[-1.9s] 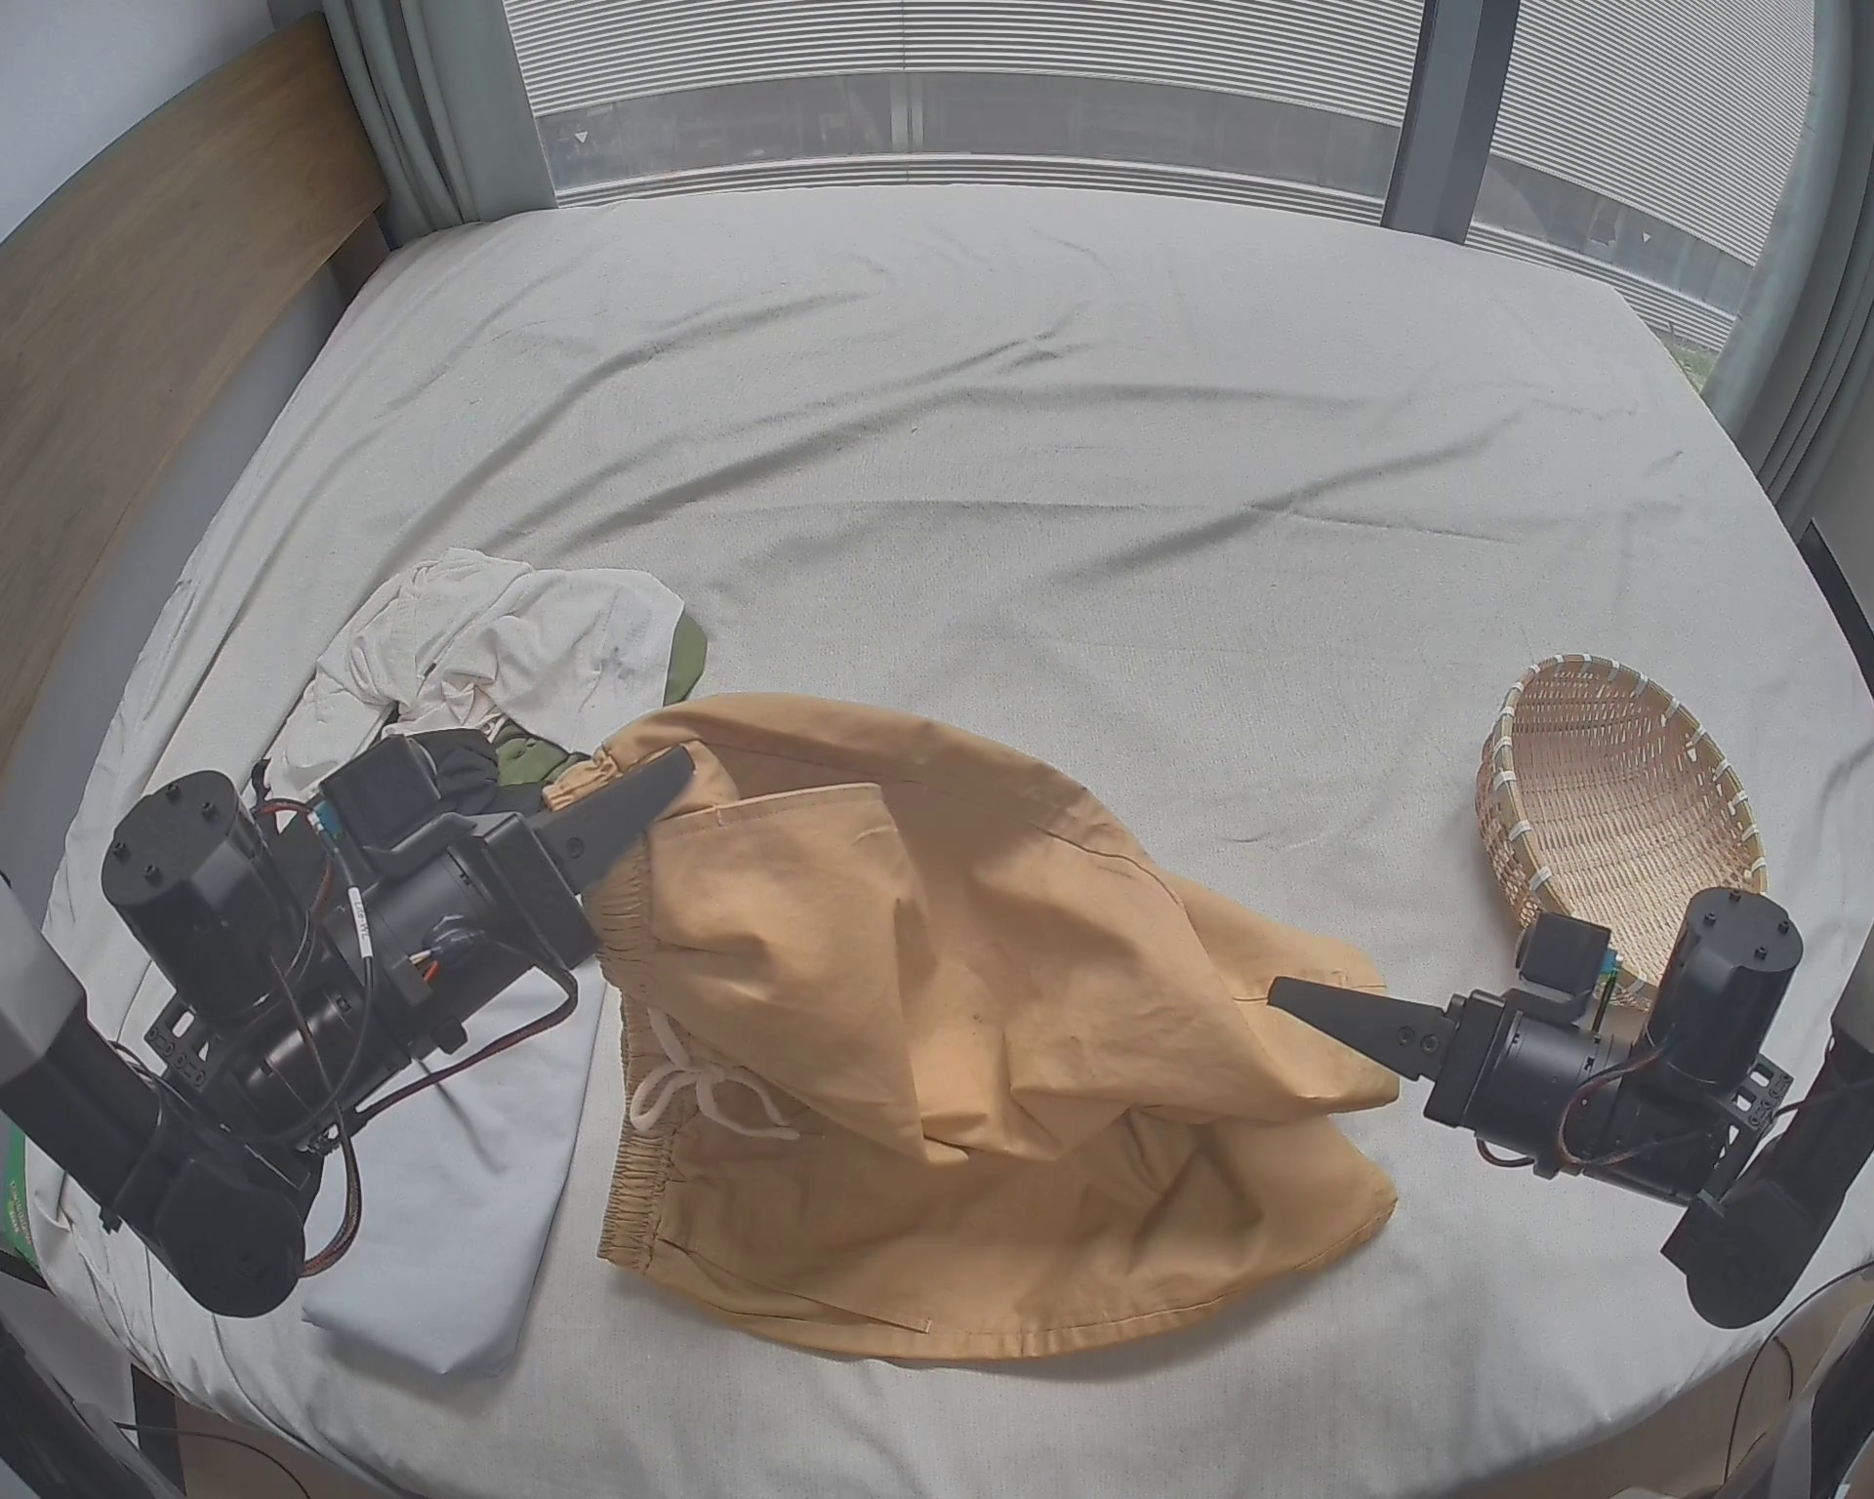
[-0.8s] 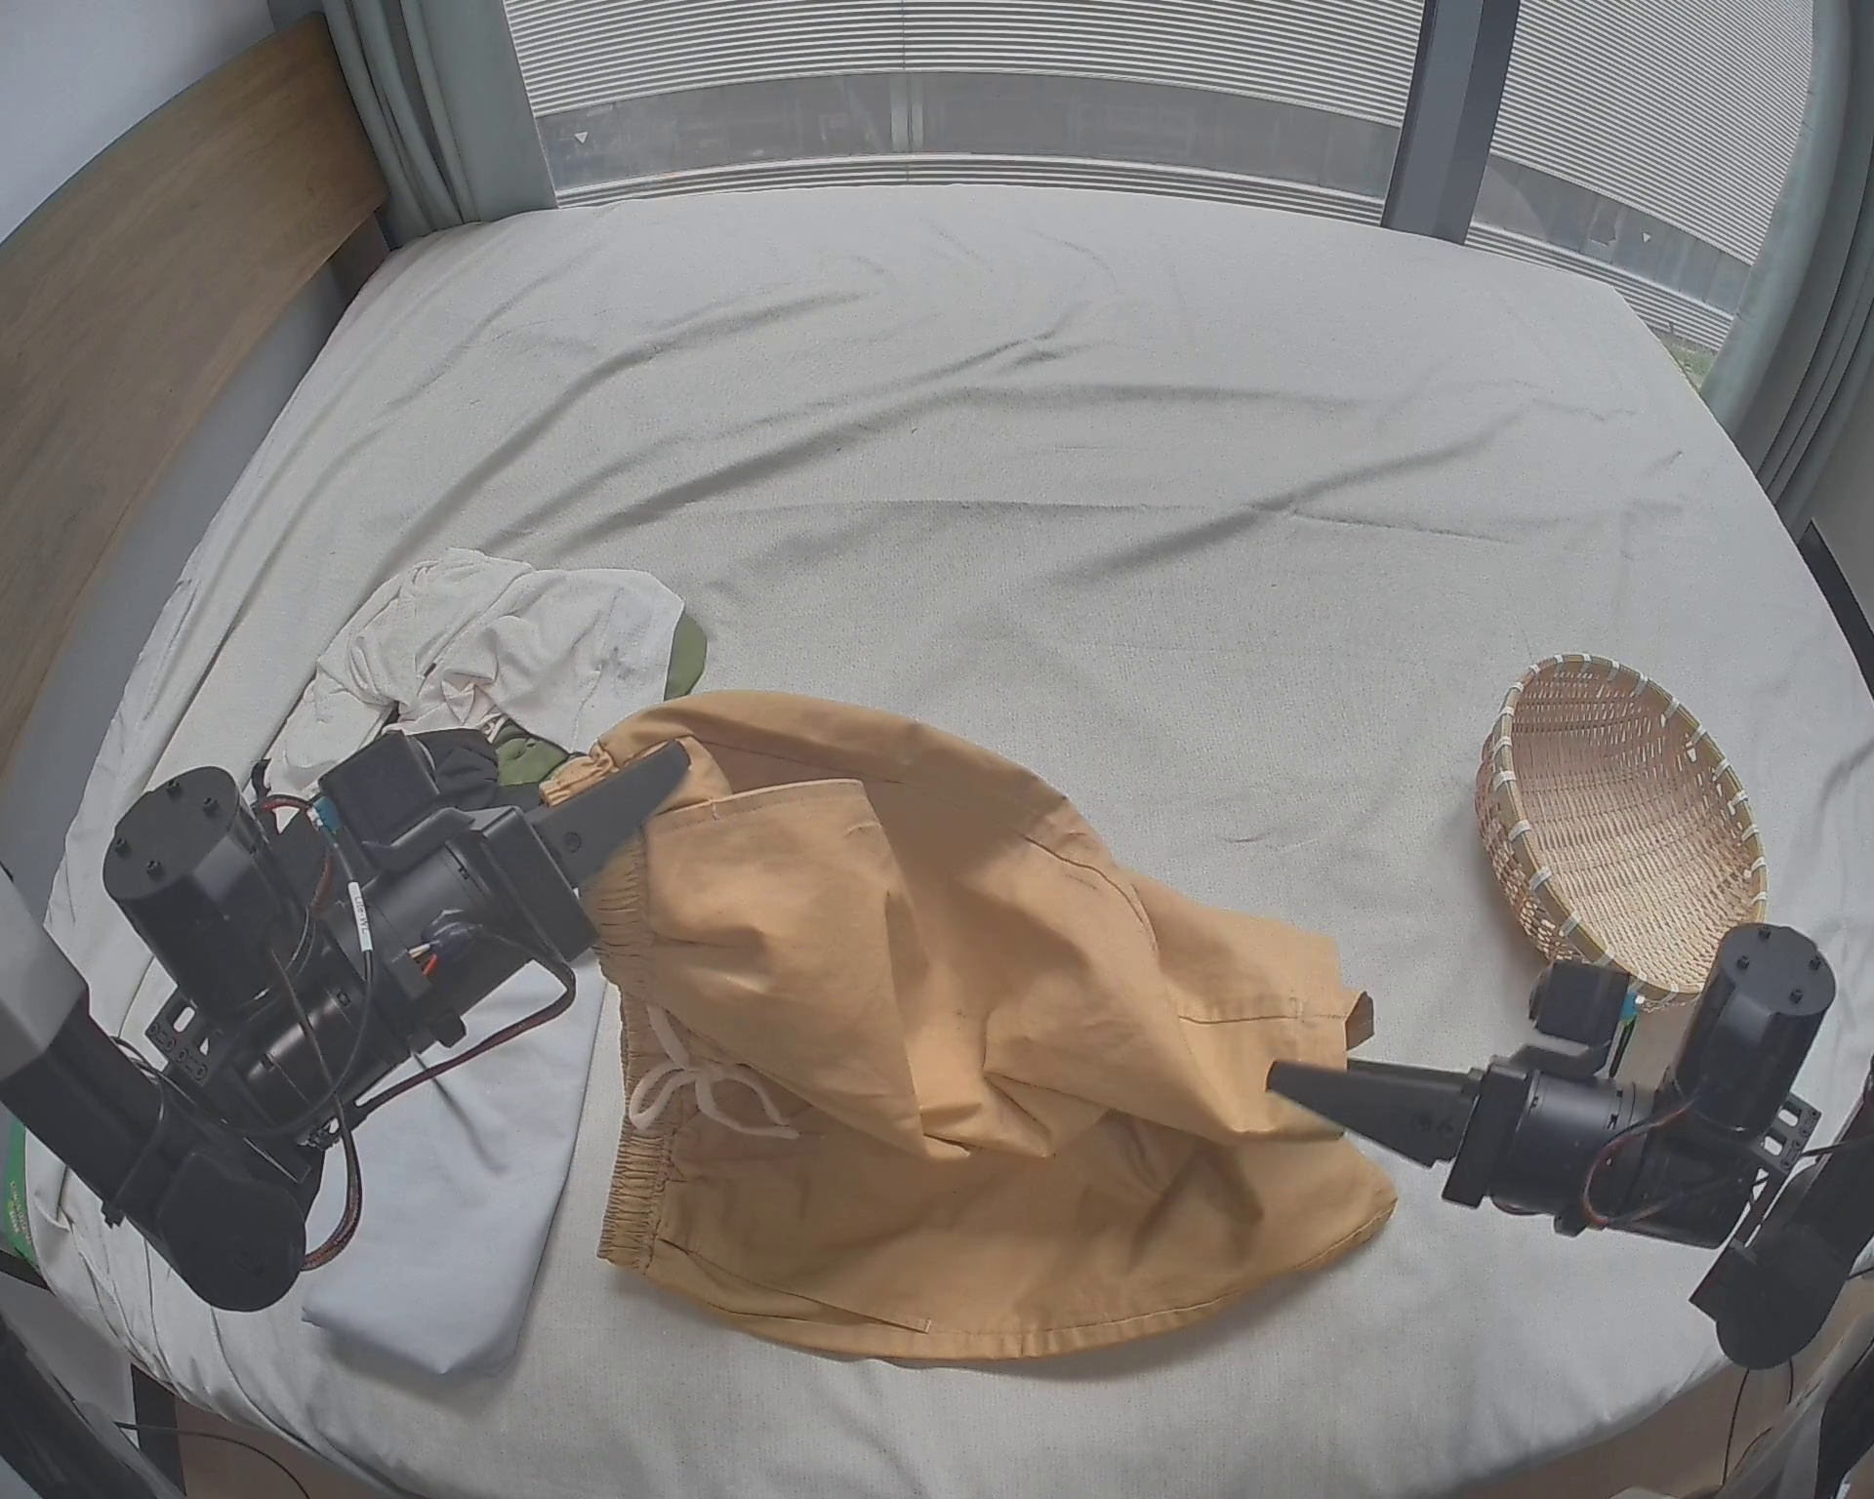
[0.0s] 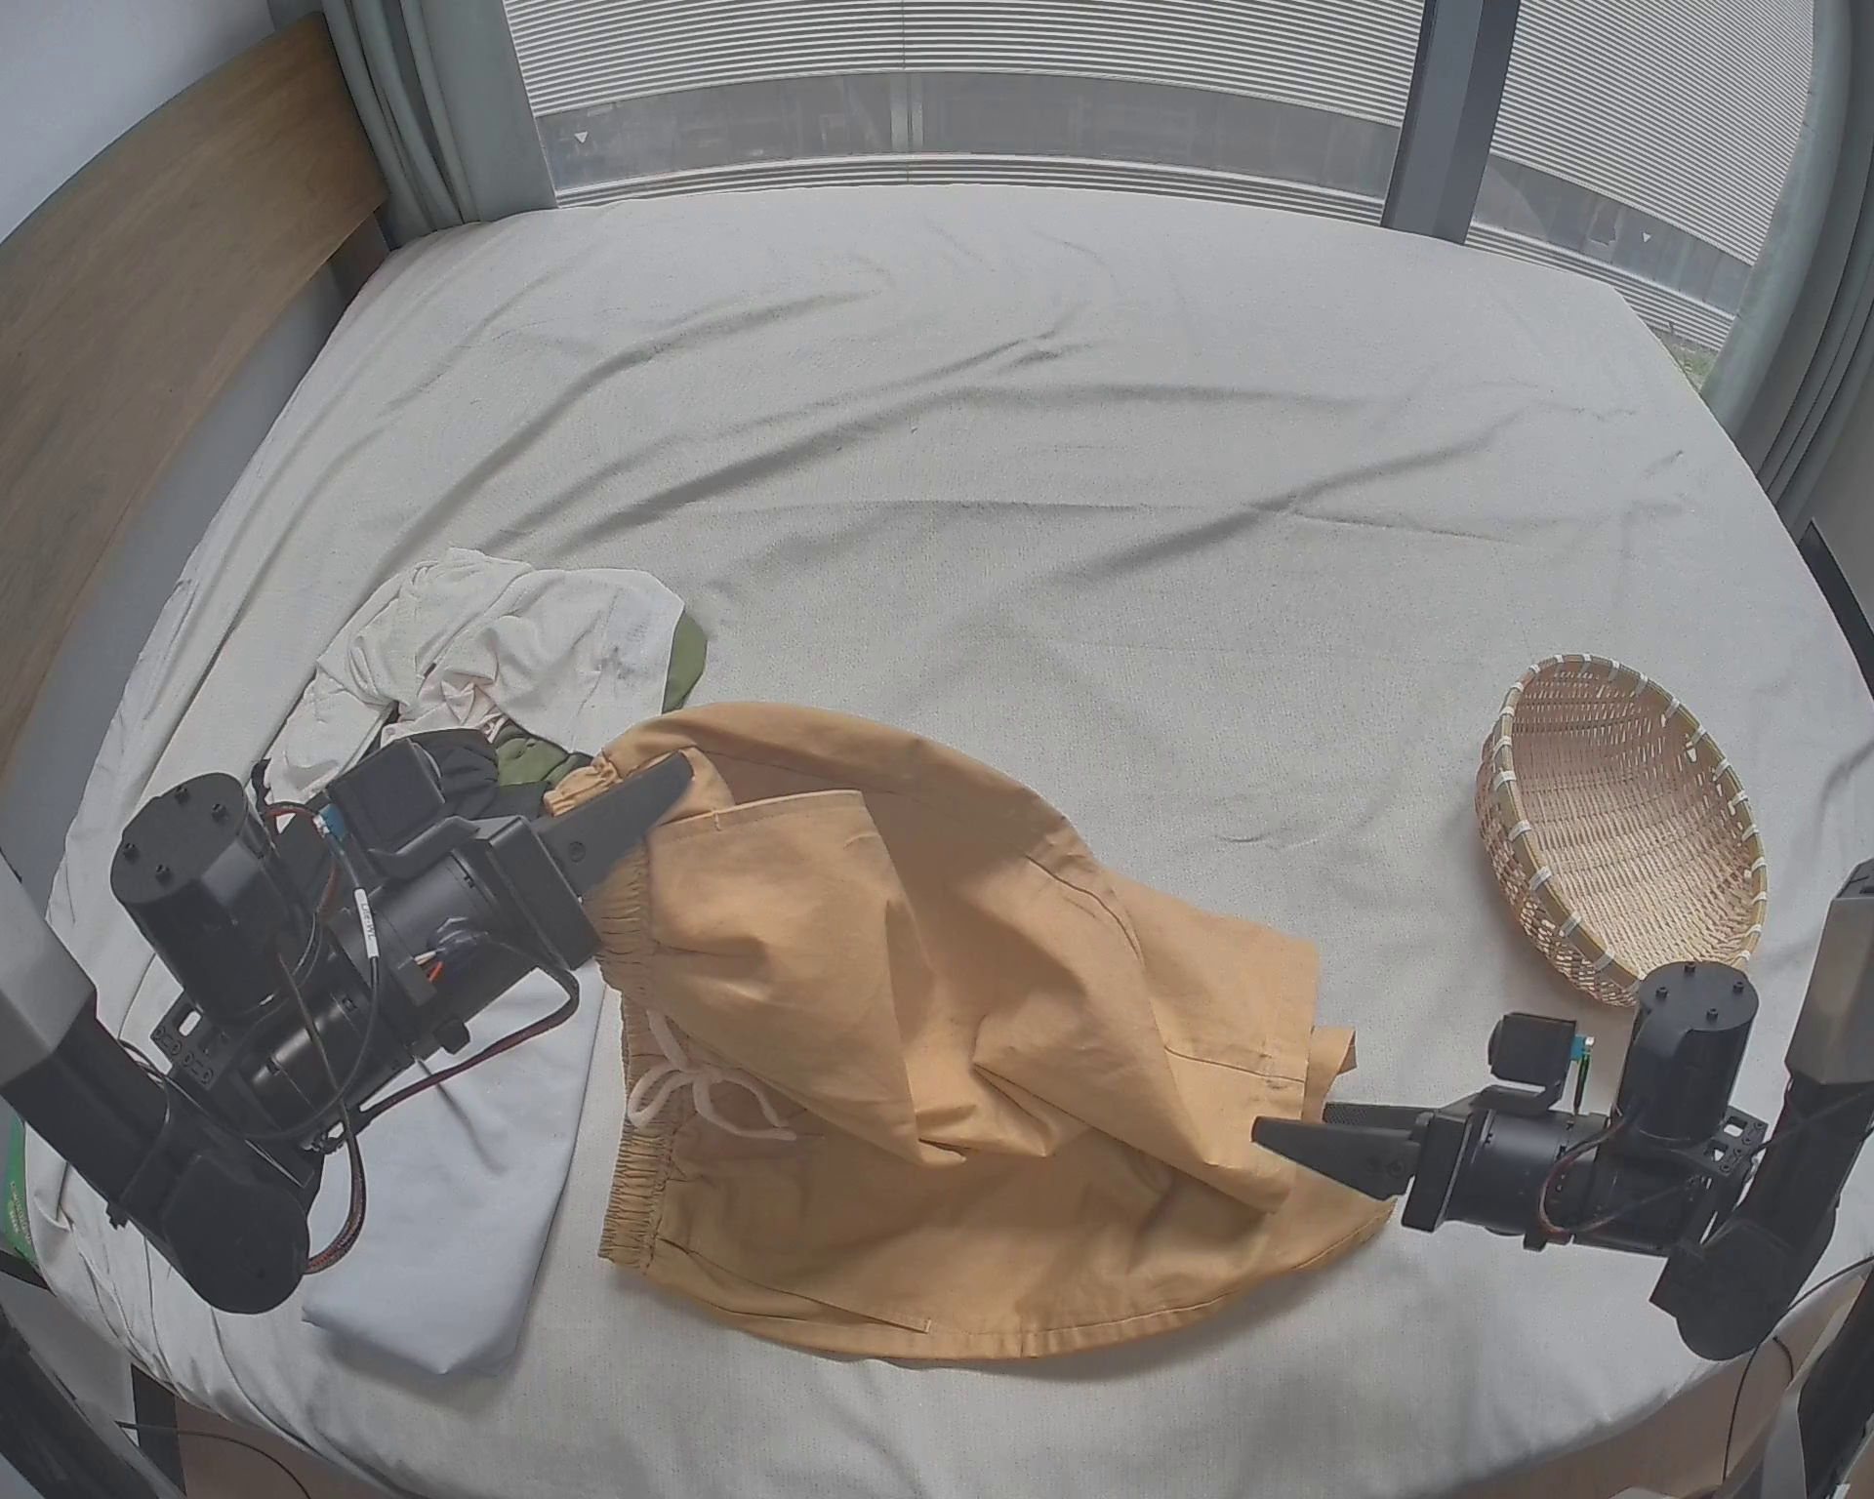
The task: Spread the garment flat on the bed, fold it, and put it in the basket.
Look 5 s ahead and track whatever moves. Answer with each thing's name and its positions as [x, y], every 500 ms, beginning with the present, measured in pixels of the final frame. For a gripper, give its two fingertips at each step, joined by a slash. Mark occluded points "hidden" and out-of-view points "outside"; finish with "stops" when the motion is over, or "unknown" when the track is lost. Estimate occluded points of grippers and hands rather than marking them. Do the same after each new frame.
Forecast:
tan drawstring shorts: [934, 1048] [934, 1048] [934, 1046] [934, 1045] [934, 1043] [932, 1031] [962, 985] [981, 909] [986, 886] stops
robot's left gripper: [675, 765]/[680, 764] [676, 766]/[681, 765] [674, 764]/[680, 763] [674, 759]/[679, 758] [673, 760]/[678, 759] [666, 739]/[671, 738] [641, 700]/[645, 699] [561, 638]/[563, 637] [526, 642]/[528, 640] [521, 643]/[524, 642] [559, 639]/[562, 637]
robot's right gripper: [1263, 1109]/[1333, 1094] [1227, 1078]/[1301, 1072] [1210, 1061]/[1282, 1062] [1187, 1038]/[1253, 1055] [1200, 1027]/[1234, 1040] [1254, 985]/[1256, 987] [1389, 782]/[1390, 784] [1514, 629]/[1513, 631] [1561, 593]/[1560, 596] [1558, 603]/[1557, 606] [1498, 572]/[1498, 575]

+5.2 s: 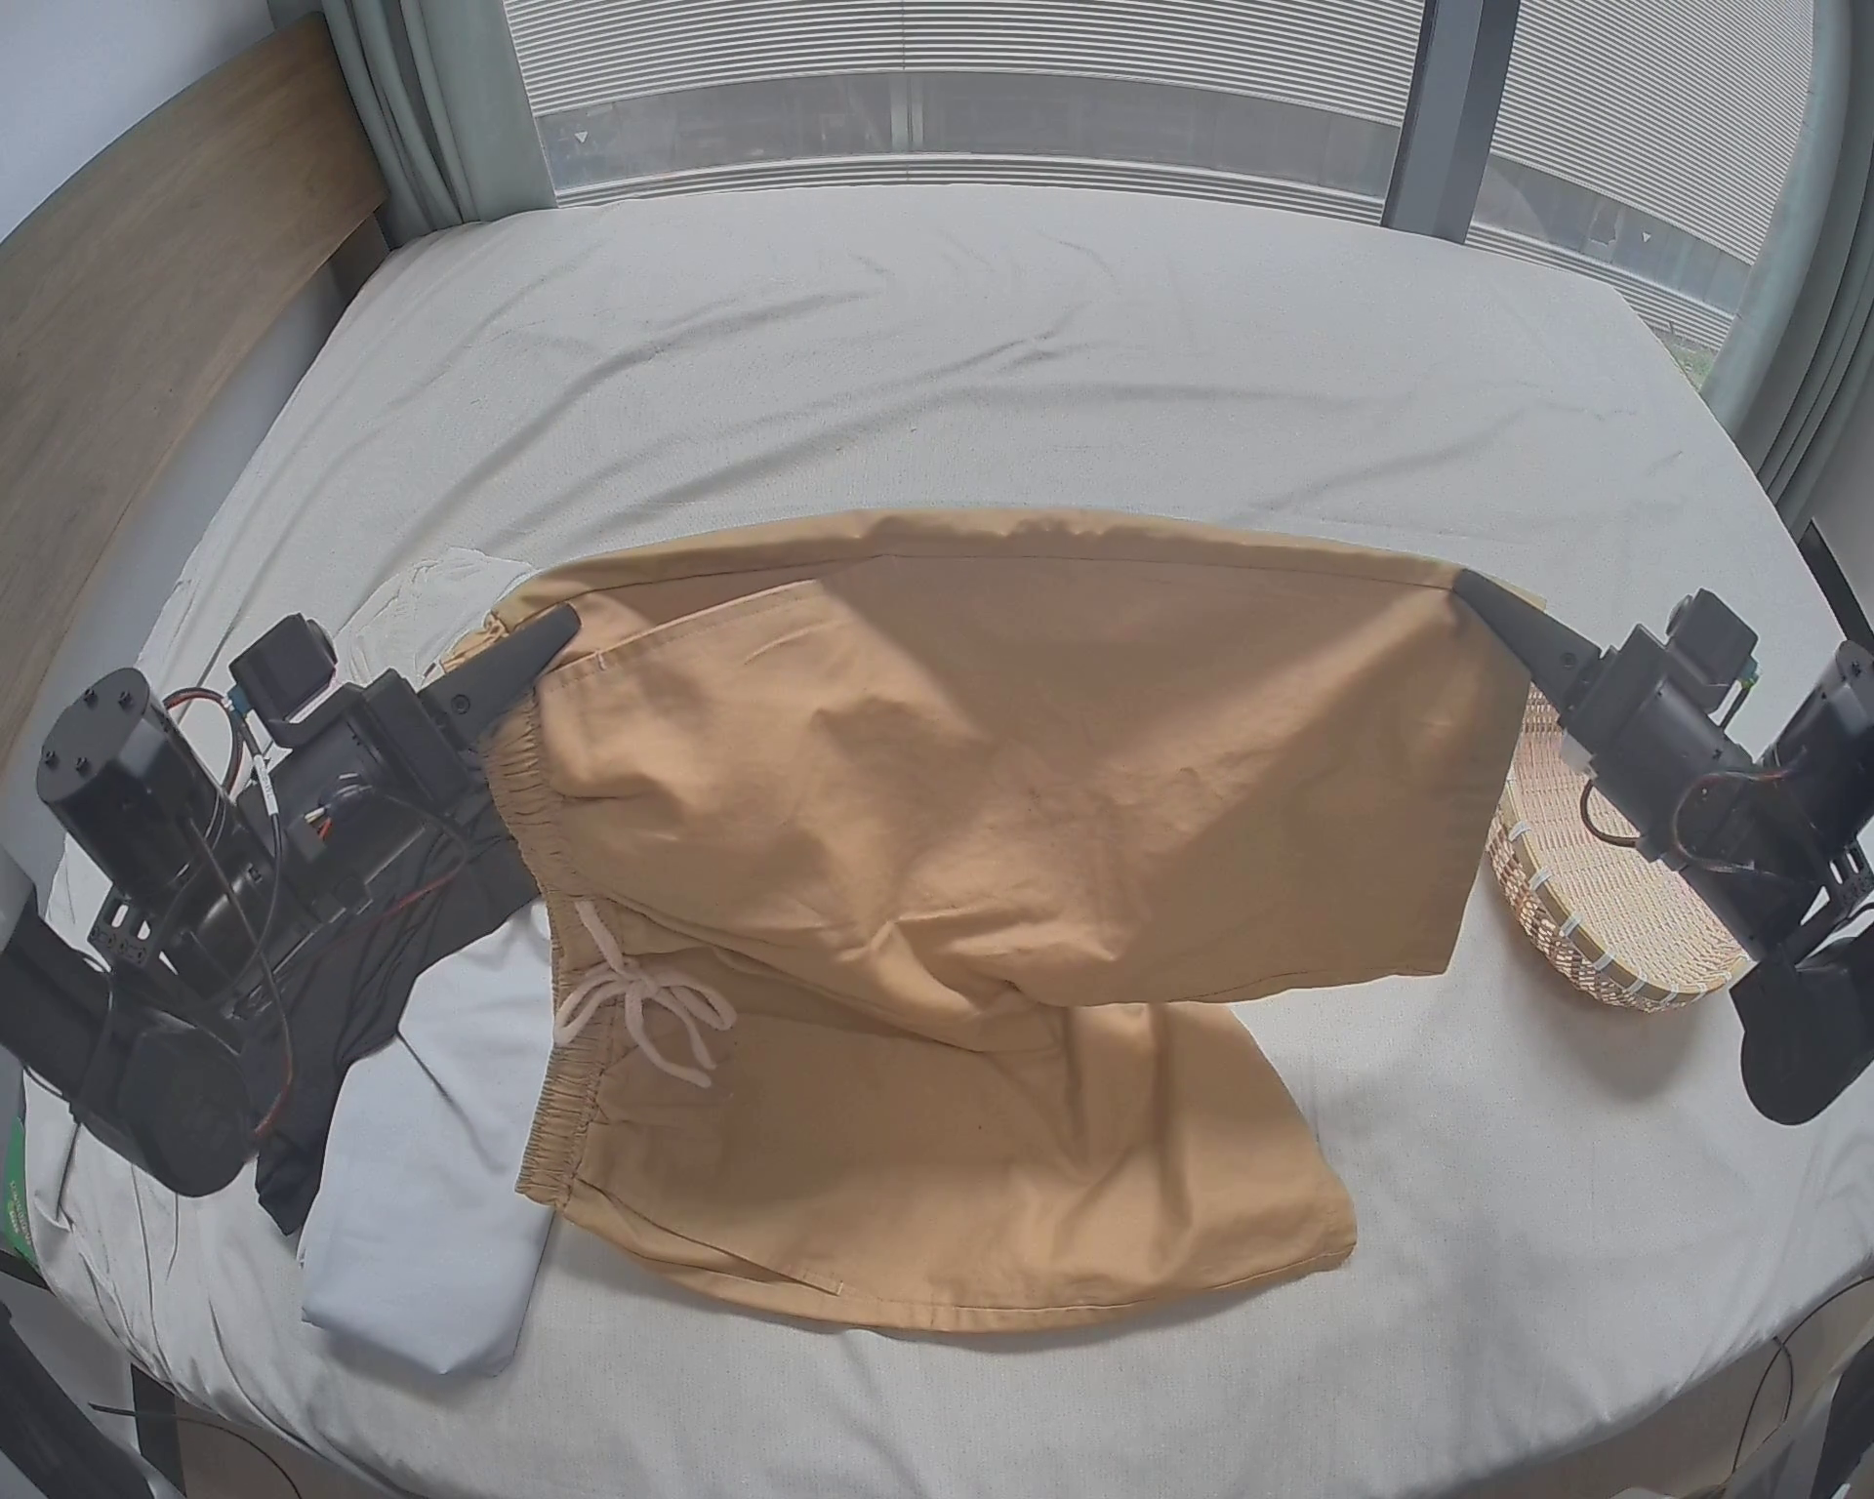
tan drawstring shorts: [978, 881] [966, 902] [963, 915] [955, 935] [931, 975] [931, 987] stops
robot's left gripper: [562, 615]/[565, 612] [587, 625]/[591, 623] [619, 608]/[623, 605] [630, 609]/[638, 604] [605, 656]/[663, 600] [551, 788]/[616, 728] [501, 780]/[569, 725] [577, 783]/[647, 742] [589, 802]/[662, 762] [593, 810]/[665, 771] [596, 817]/[669, 778]
robot's right gripper: [1461, 573]/[1462, 576] [1415, 582]/[1417, 585] [1374, 586]/[1376, 589] [1352, 599]/[1357, 604] [1317, 653]/[1370, 688] [1302, 904]/[1368, 927] [1295, 1063]/[1367, 1081] [1243, 1099]/[1321, 1108] [1273, 1120]/[1277, 1120] [1217, 1224]/[1221, 1223] [1186, 1205]/[1252, 1194]

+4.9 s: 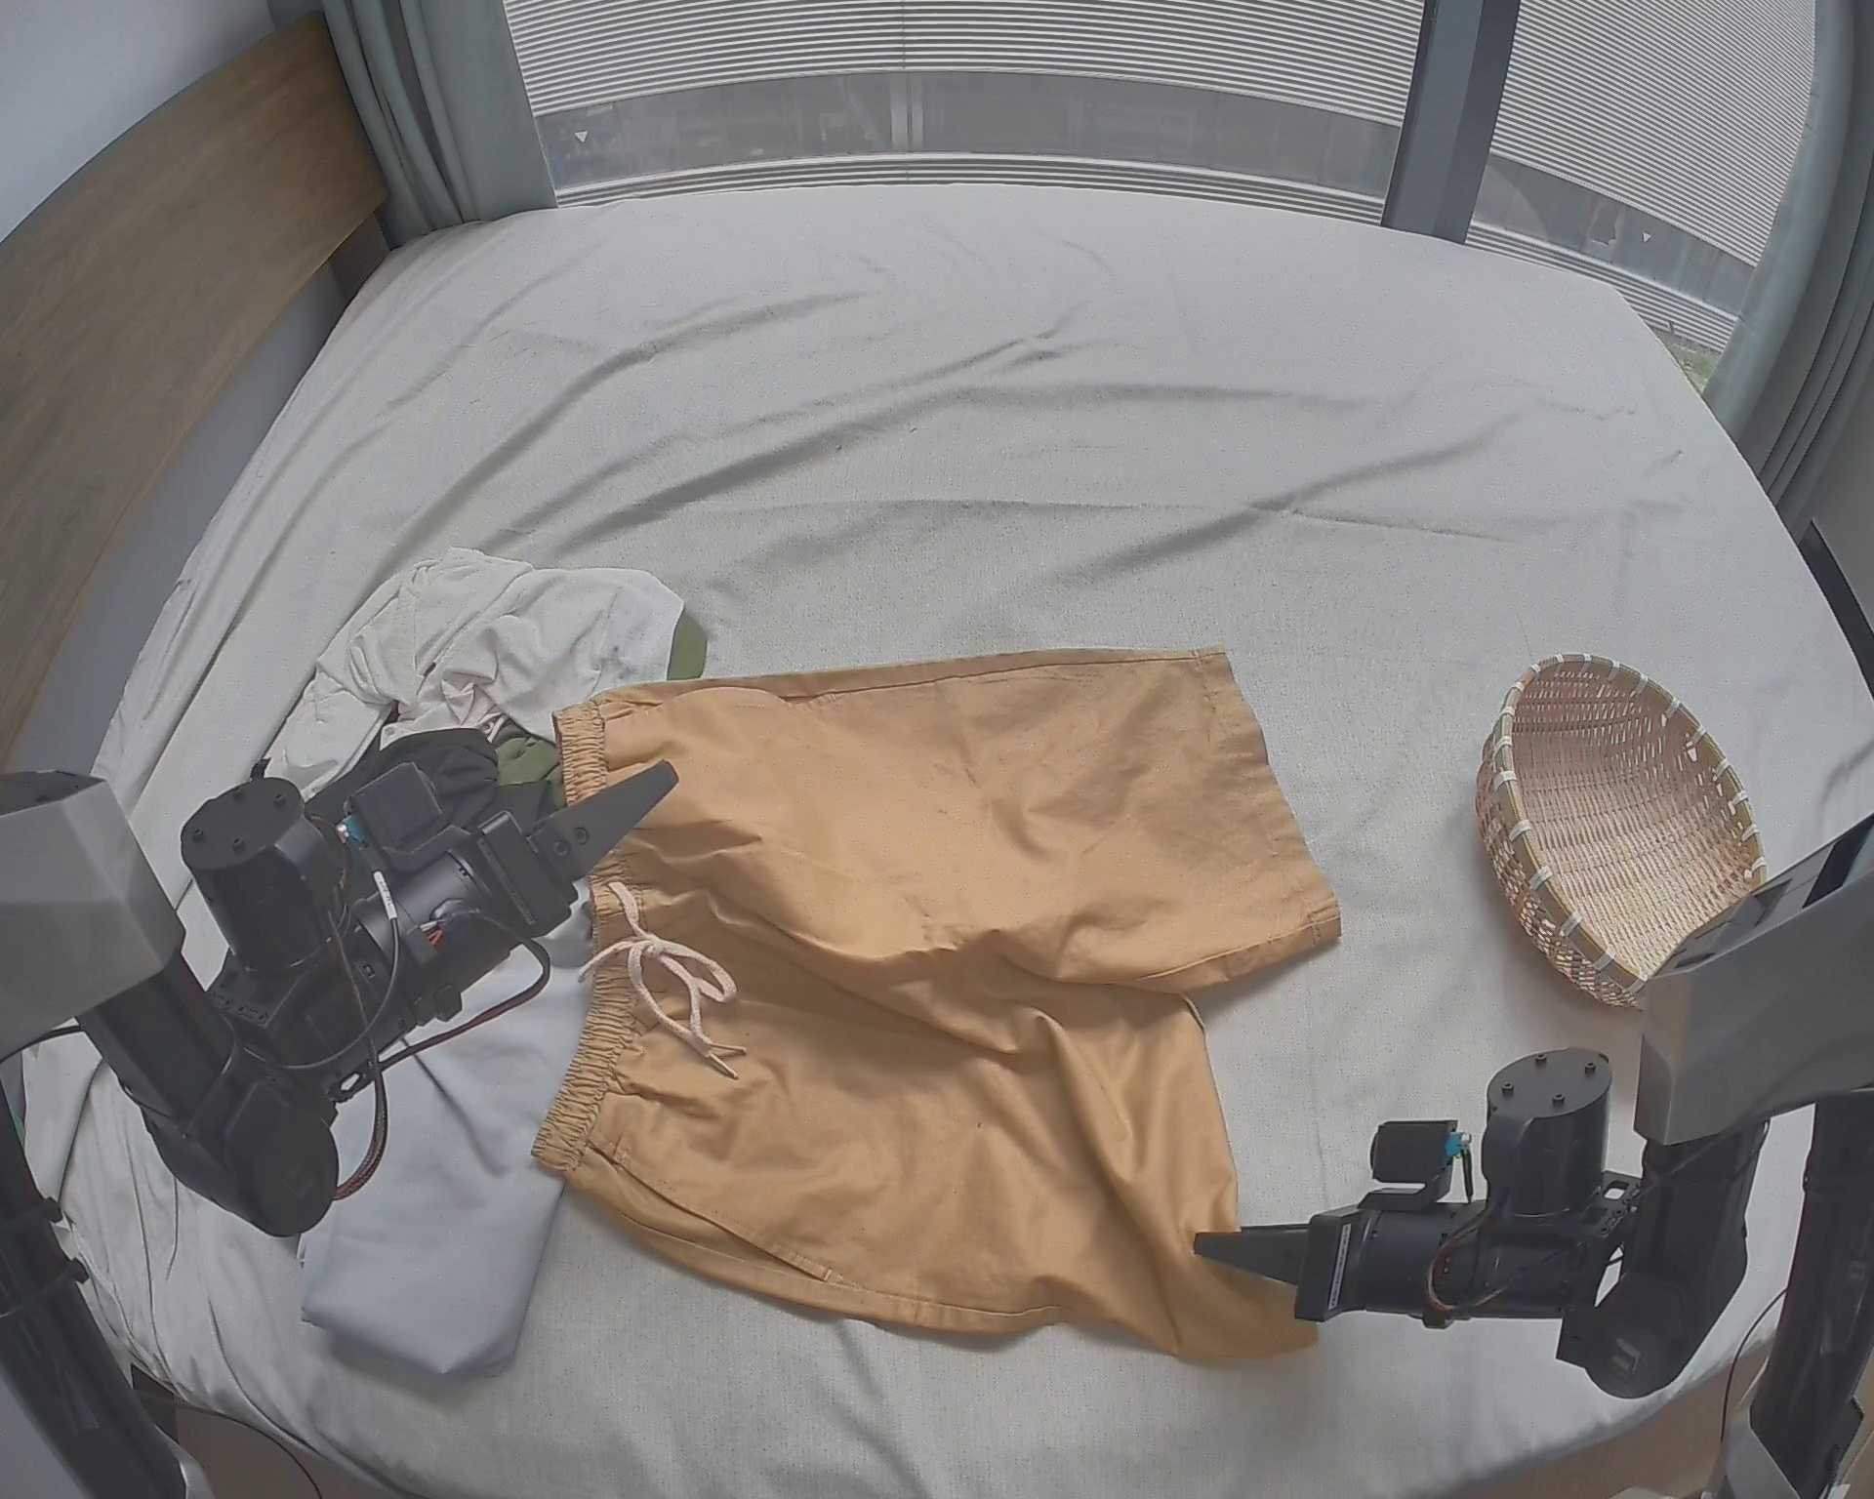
robot's left gripper: [593, 815]/[666, 776] [609, 825]/[684, 788] [612, 826]/[686, 789] [609, 824]/[683, 786] [611, 835]/[686, 797] [610, 838]/[685, 800] [611, 839]/[685, 801] [616, 846]/[692, 809] stops
robot's right gripper: [1198, 1229]/[1226, 1224] [1202, 1082]/[1286, 1085] [1162, 1131]/[1248, 1129] [1078, 1171]/[1163, 1152] [1027, 1245]/[1118, 1209] [1024, 1271]/[1125, 1233] [1147, 1104]/[1243, 1082] [1210, 1072]/[1311, 1043] [1202, 1054]/[1209, 1052] [1225, 1023]/[1230, 1022] [1319, 936]/[1324, 936]

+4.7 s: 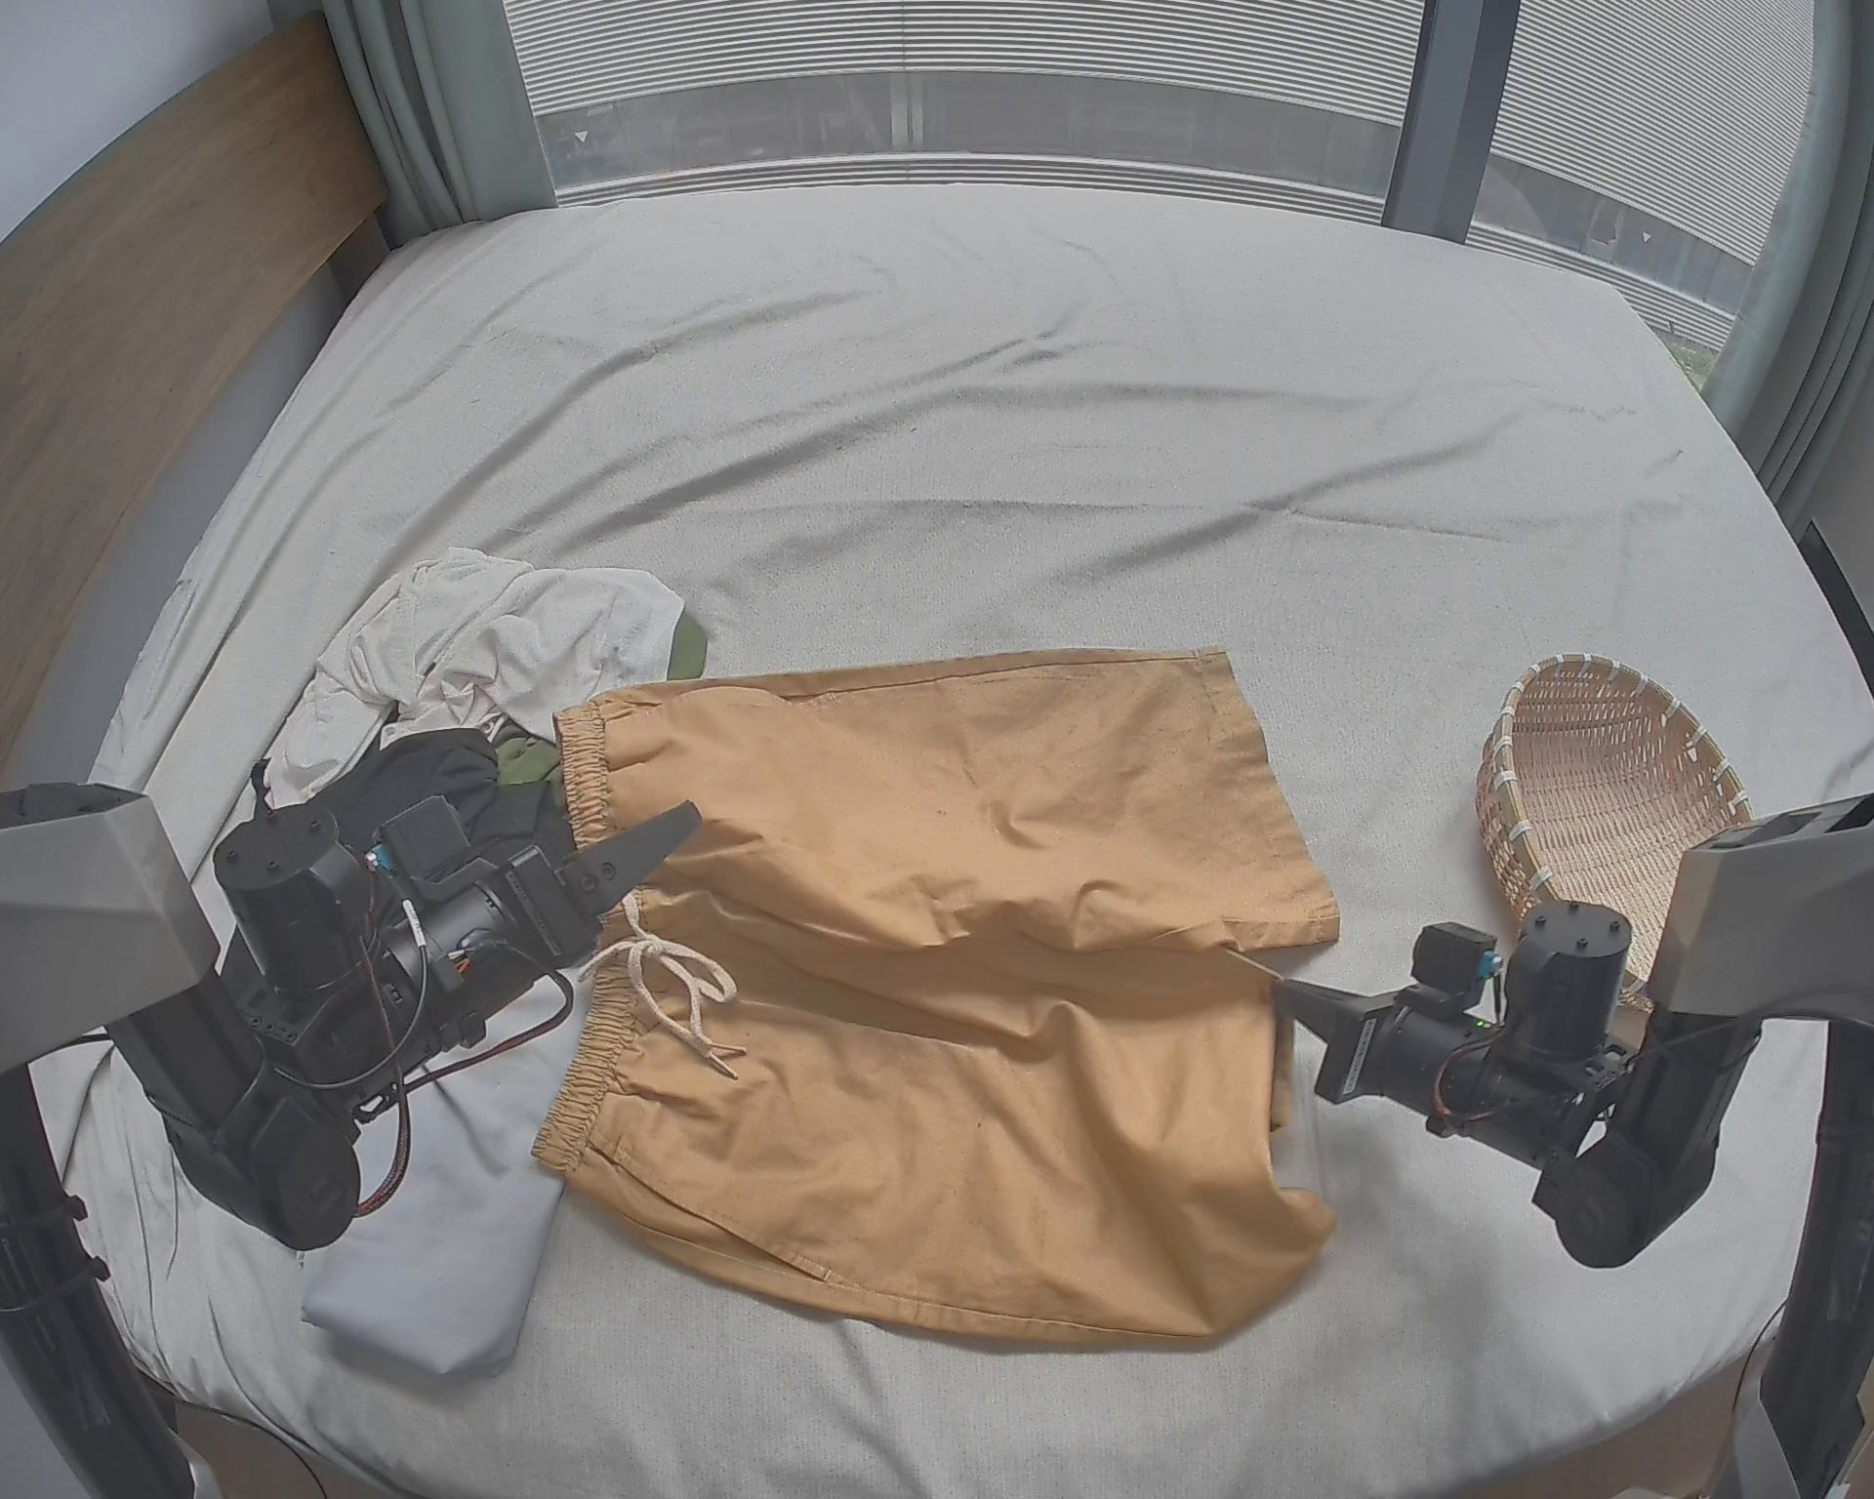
robot's left gripper: [615, 853]/[691, 815] [617, 855]/[692, 818] [617, 853]/[692, 816] [616, 851]/[691, 813] [615, 848]/[690, 811] [615, 847]/[691, 810] [615, 847]/[690, 810] [614, 846]/[689, 809] [613, 852]/[689, 815] [595, 907]/[671, 871] [522, 1080]/[602, 1056]
robot's right gripper: [1288, 972]/[1293, 971] [1338, 934]/[1342, 933] [1293, 1017]/[1387, 1000] [1318, 1055]/[1344, 1048] [1327, 1058]/[1332, 1056] [1281, 1057]/[1373, 1035] [1284, 1071]/[1352, 1054] [1347, 1018]/[1352, 1017] [1386, 922]/[1391, 922] [1337, 930]/[1428, 922] [1349, 1004]/[1444, 989]

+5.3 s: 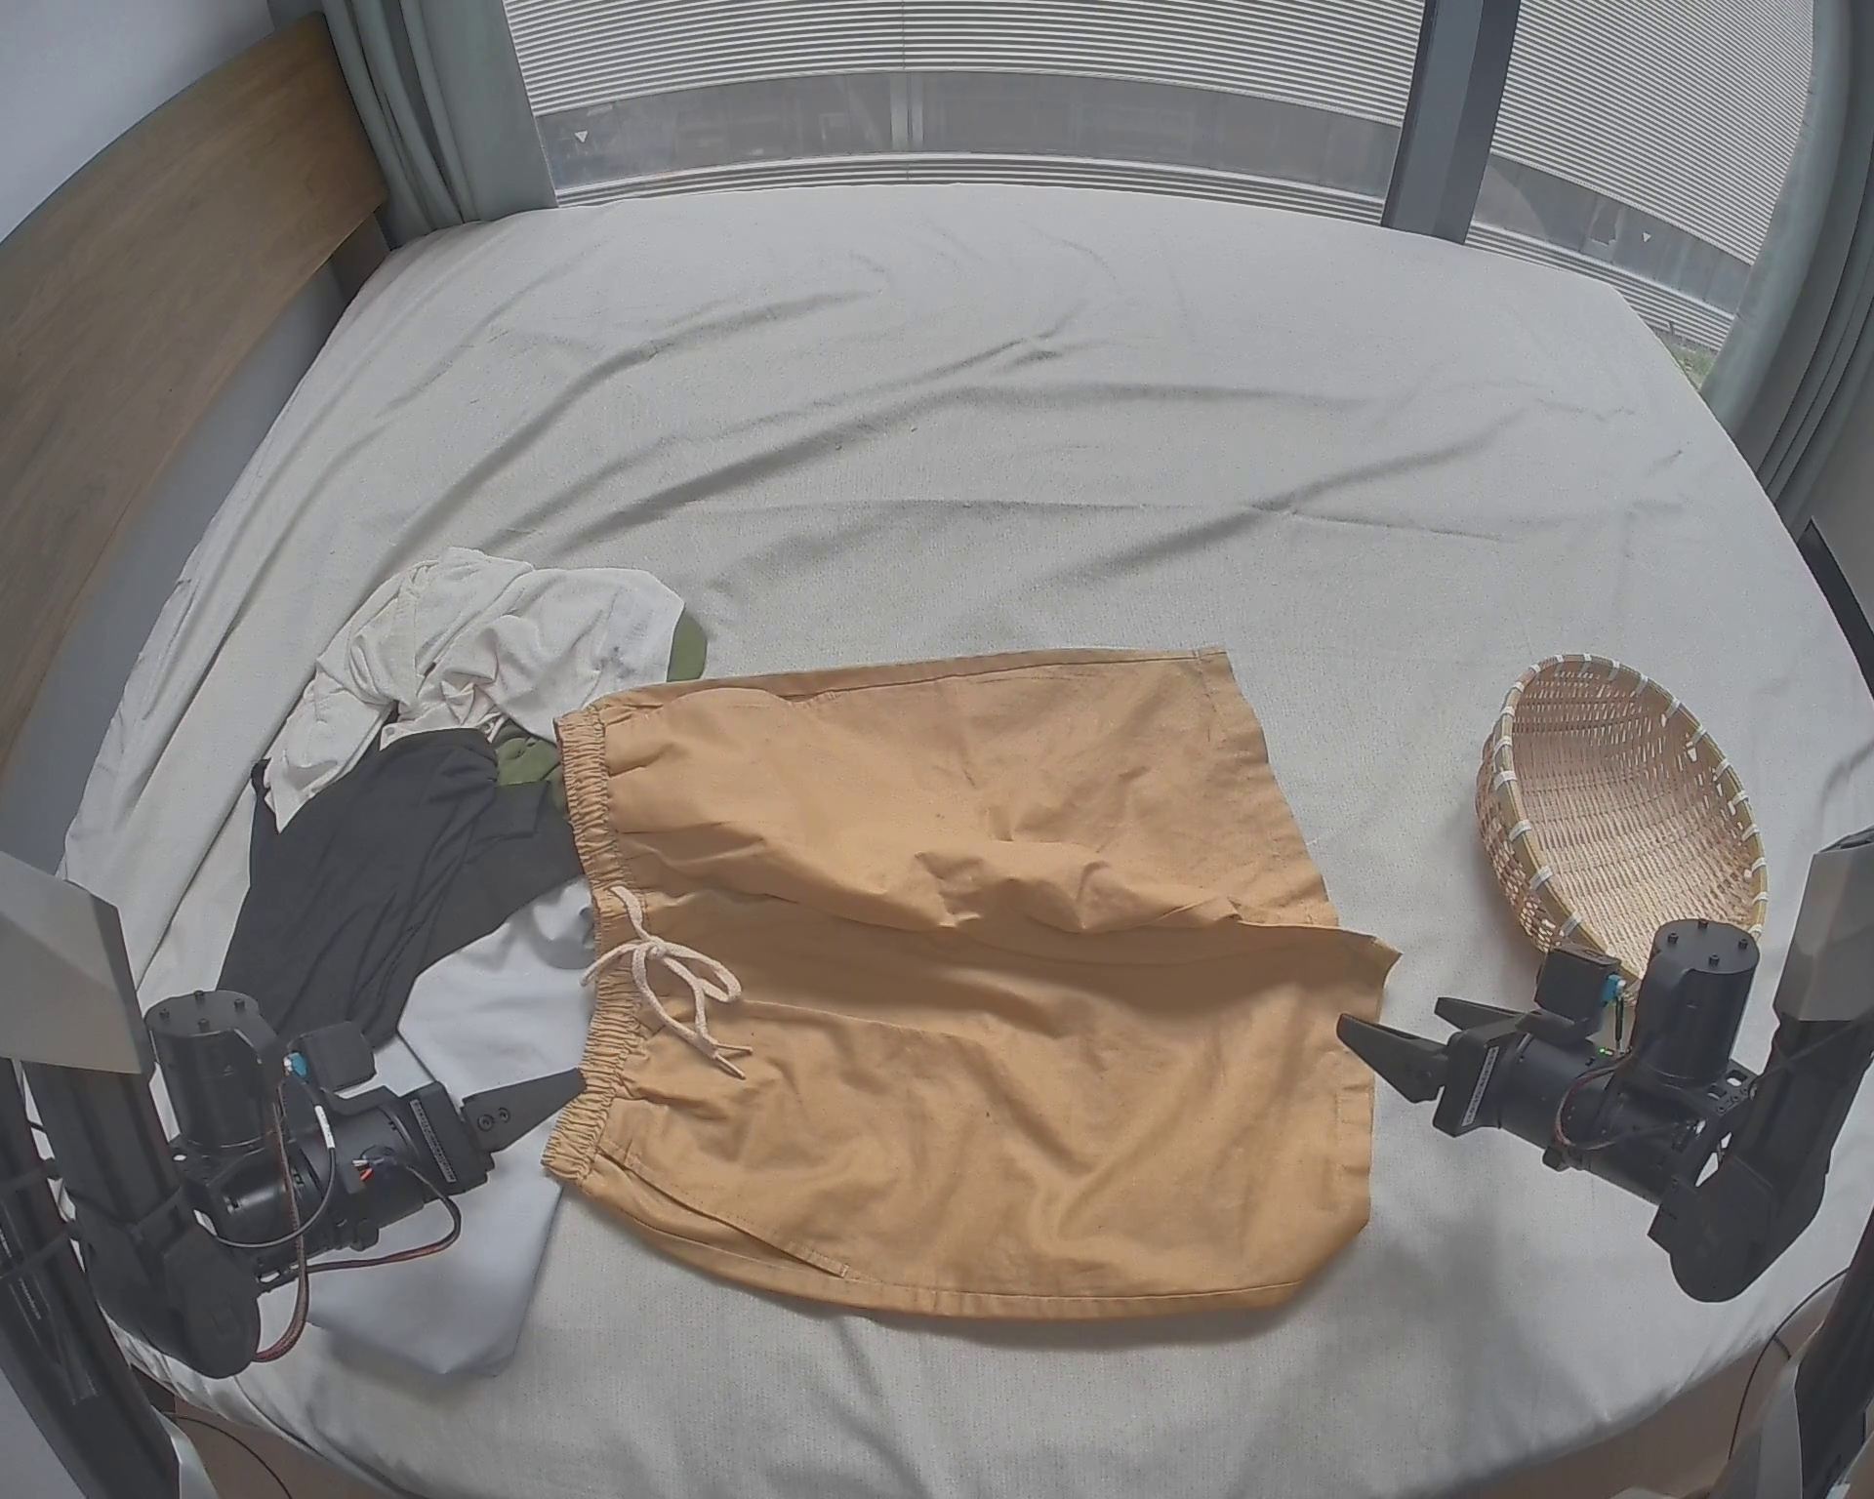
robot's left gripper: [500, 1113]/[578, 1085] [529, 1152]/[607, 1122] [586, 1144]/[597, 1140] [565, 1097]/[571, 1095] [572, 1091]/[578, 1088] [575, 1084]/[582, 1081] [583, 1082]/[590, 1080] [585, 1083]/[592, 1081] [584, 1082]/[591, 1079] [591, 1107]/[597, 1105] [588, 1195]/[595, 1196]
robot's right gripper: [1346, 1014]/[1442, 997] [1348, 1008]/[1444, 992] [1349, 1016]/[1444, 999] [1297, 1151]/[1387, 1133] [1216, 1248]/[1308, 1223] [1230, 1278]/[1319, 1254] [1242, 1288]/[1333, 1264] [1239, 1296]/[1333, 1274] [1293, 1275]/[1298, 1274] [1285, 1289]/[1291, 1287] [1309, 1335]/[1315, 1332]

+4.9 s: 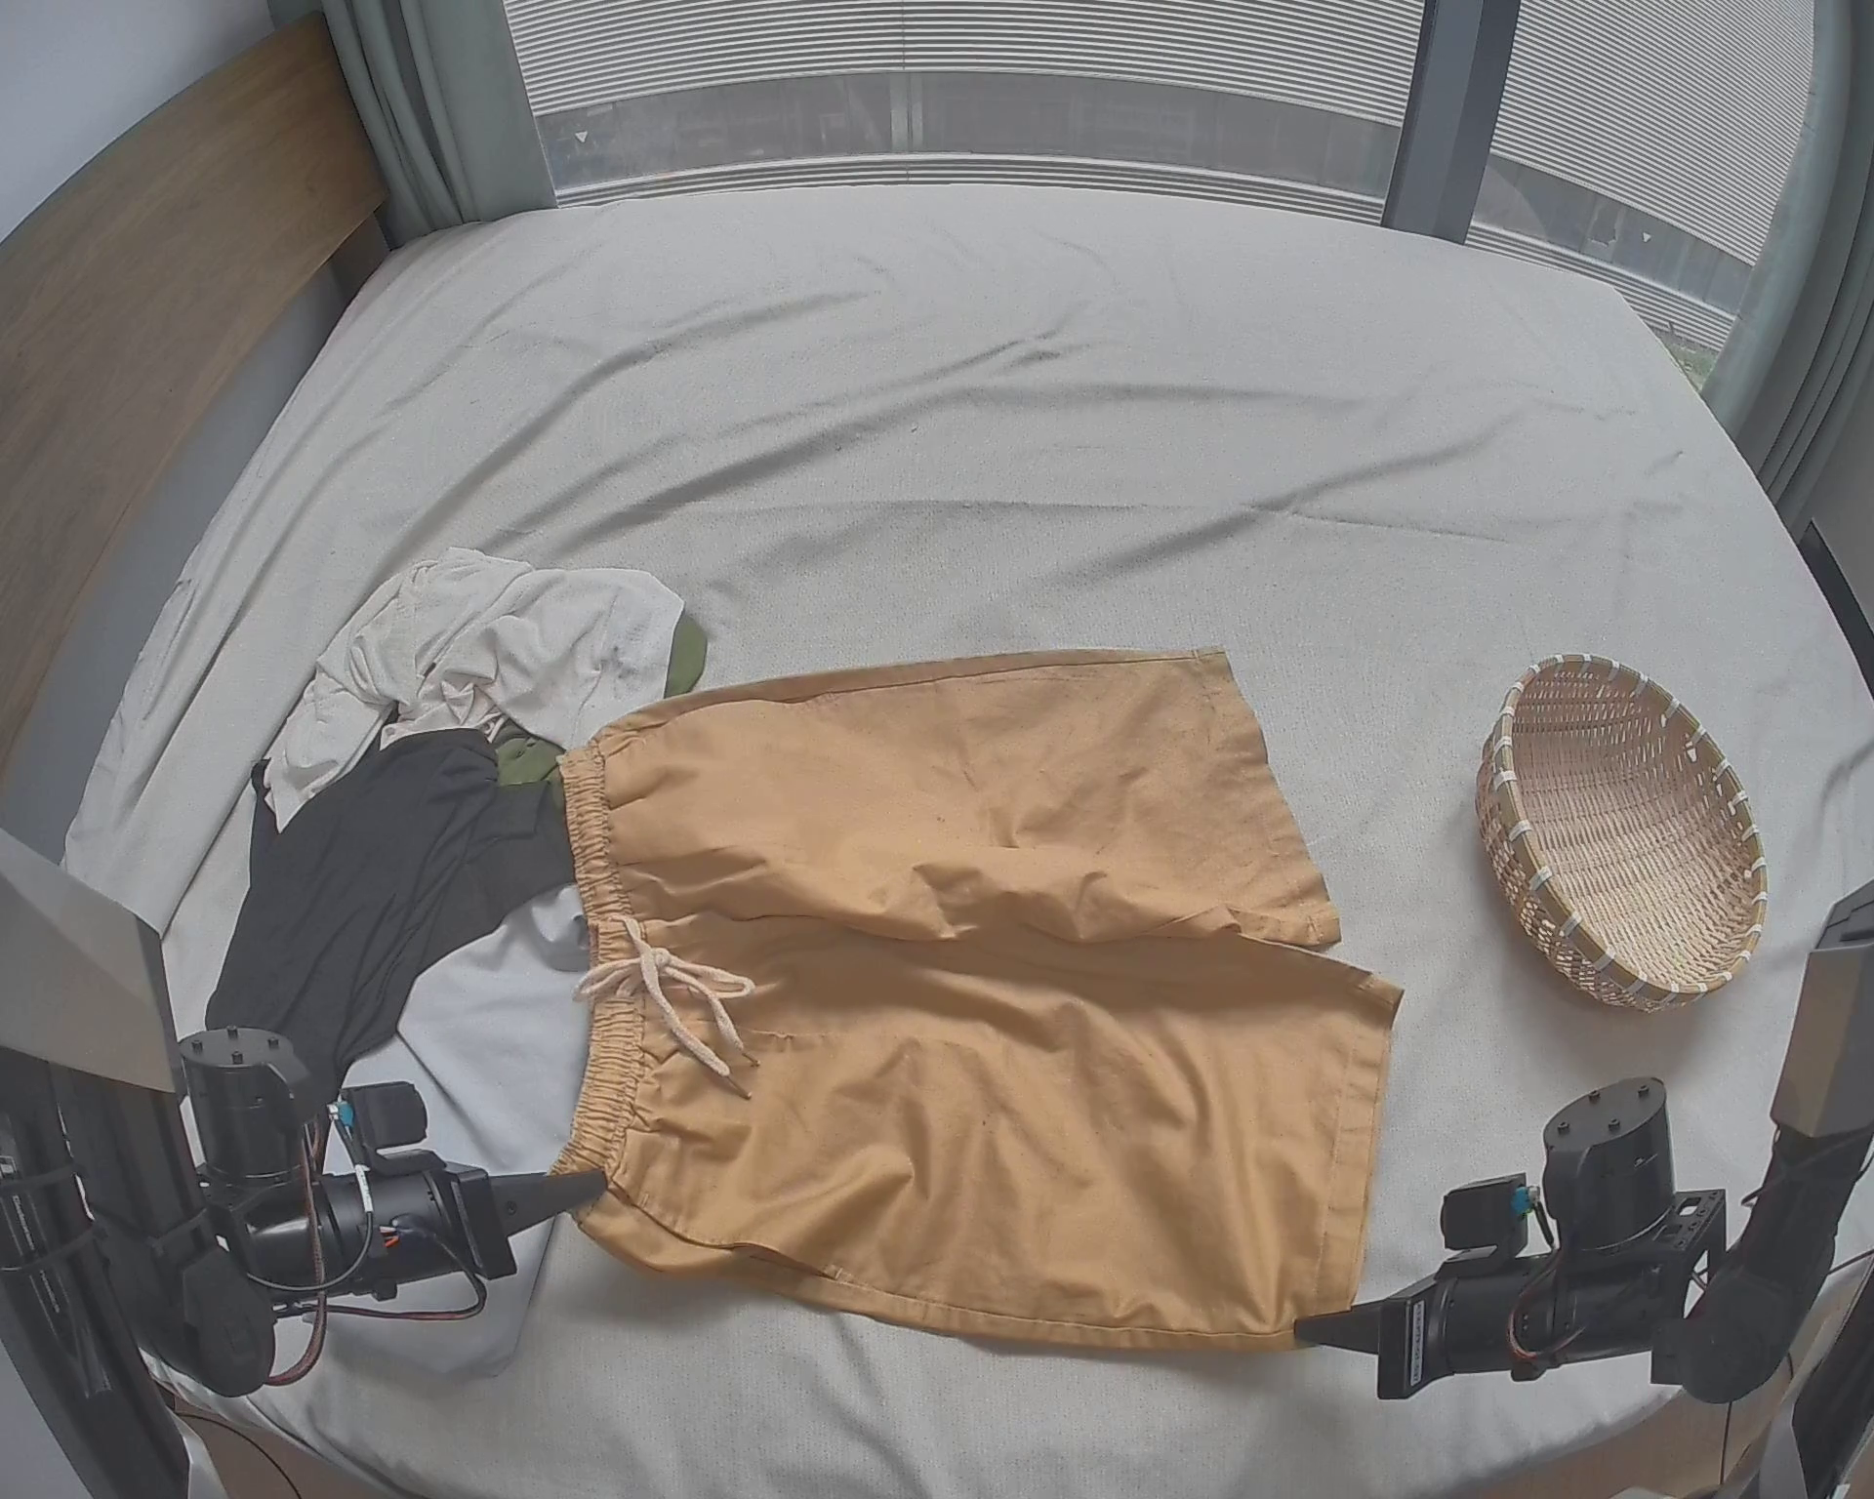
tan drawstring shorts: [966, 1007] [966, 1028] [969, 1048] [962, 1025] [955, 1001] [951, 962] [949, 956] [953, 915] [959, 874] [969, 848] [978, 833]
robot's left gripper: [594, 1186]/[600, 1187] [574, 1238]/[581, 1240] [568, 1288]/[574, 1291] [557, 1205]/[562, 1208] [592, 1169]/[598, 1172] [575, 1078]/[580, 1079] [615, 1084]/[620, 1086] [568, 1009]/[573, 1010] [518, 902]/[521, 901] [524, 917]/[527, 916] [525, 923]/[529, 921]
robot's right gripper: [1303, 1324]/[1309, 1322] [1315, 1337]/[1321, 1334] [1322, 1354]/[1328, 1350] [1321, 1237]/[1326, 1234] [1351, 1095]/[1356, 1093] [1359, 985]/[1365, 984] [1327, 936]/[1332, 936] [1367, 844]/[1371, 844] [1364, 772]/[1368, 773] [1352, 662]/[1356, 664] [1339, 598]/[1343, 600]

